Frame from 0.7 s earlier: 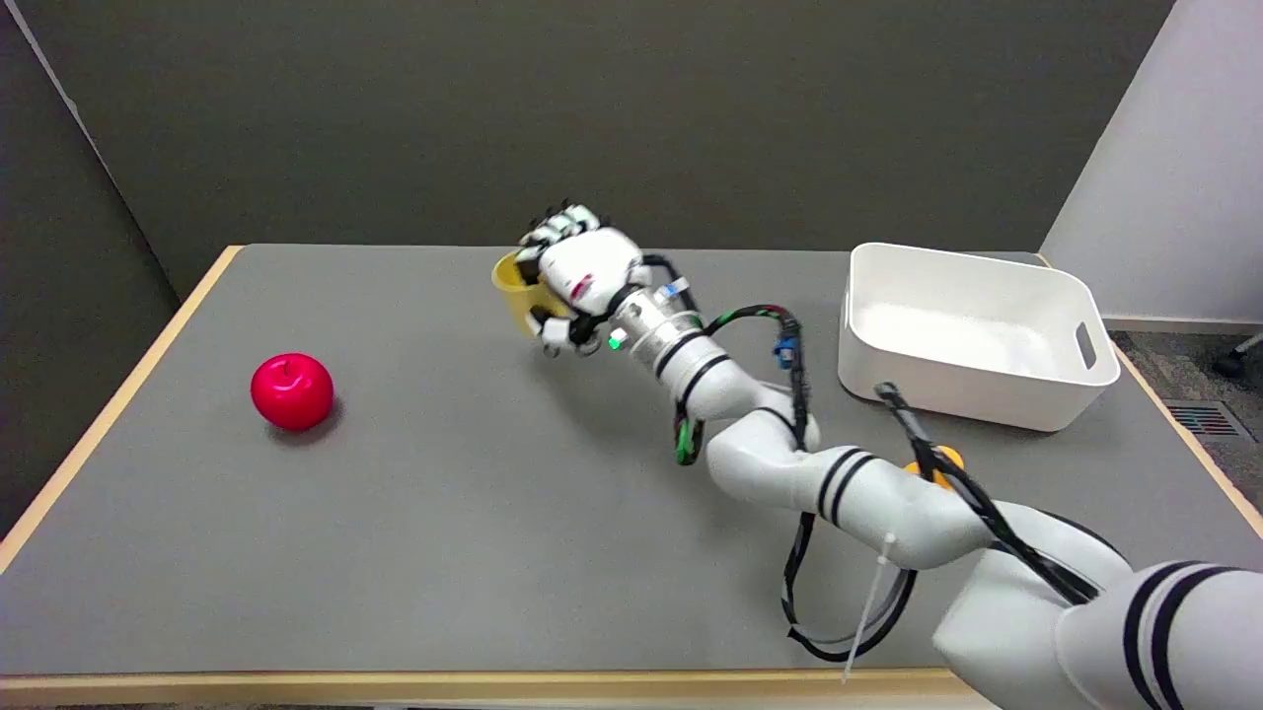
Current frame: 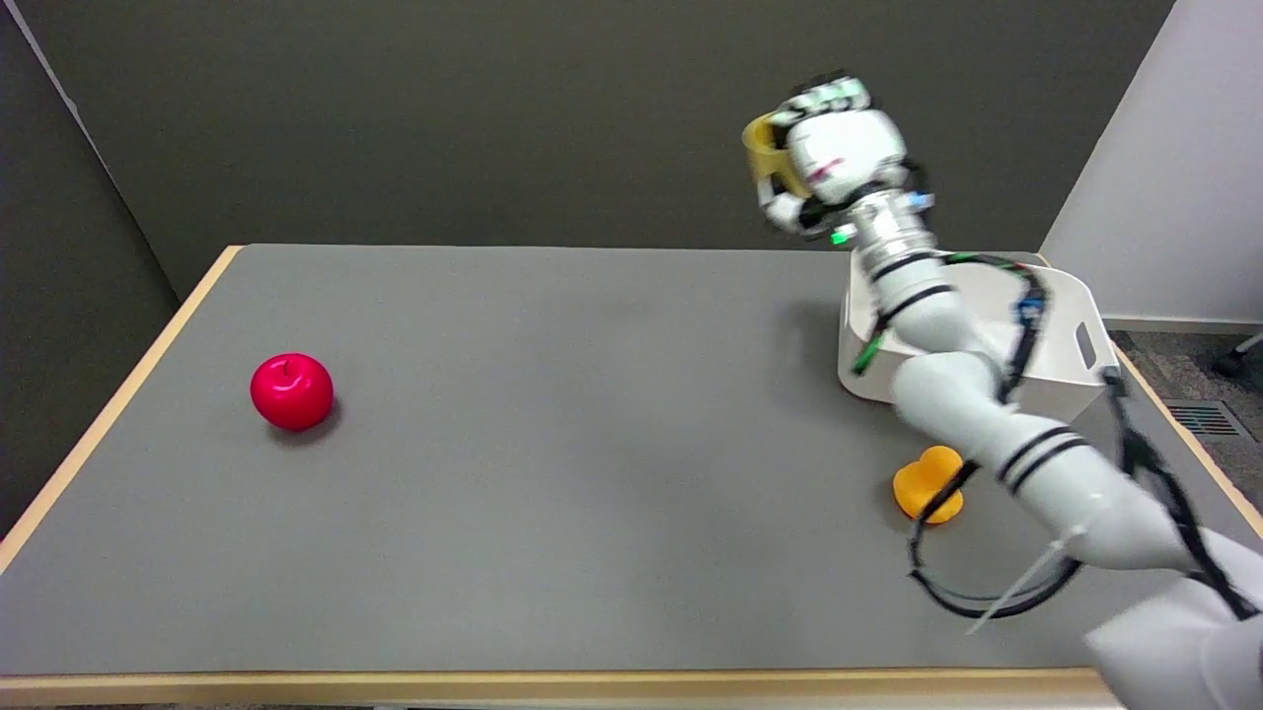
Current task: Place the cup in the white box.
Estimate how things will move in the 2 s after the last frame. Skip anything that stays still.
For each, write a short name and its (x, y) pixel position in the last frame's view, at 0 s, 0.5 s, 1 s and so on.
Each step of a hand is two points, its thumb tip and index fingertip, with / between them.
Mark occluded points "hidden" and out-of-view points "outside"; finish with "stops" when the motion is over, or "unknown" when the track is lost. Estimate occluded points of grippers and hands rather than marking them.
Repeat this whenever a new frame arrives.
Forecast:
yellow cup: (782, 158) (953, 139) (974, 194) (960, 265) (949, 321)
white five-fingered robot hand: (776, 183)/(776, 126) (942, 166)/(952, 110) (963, 220)/(972, 166) (950, 287)/(956, 238) (939, 341)/(943, 296)

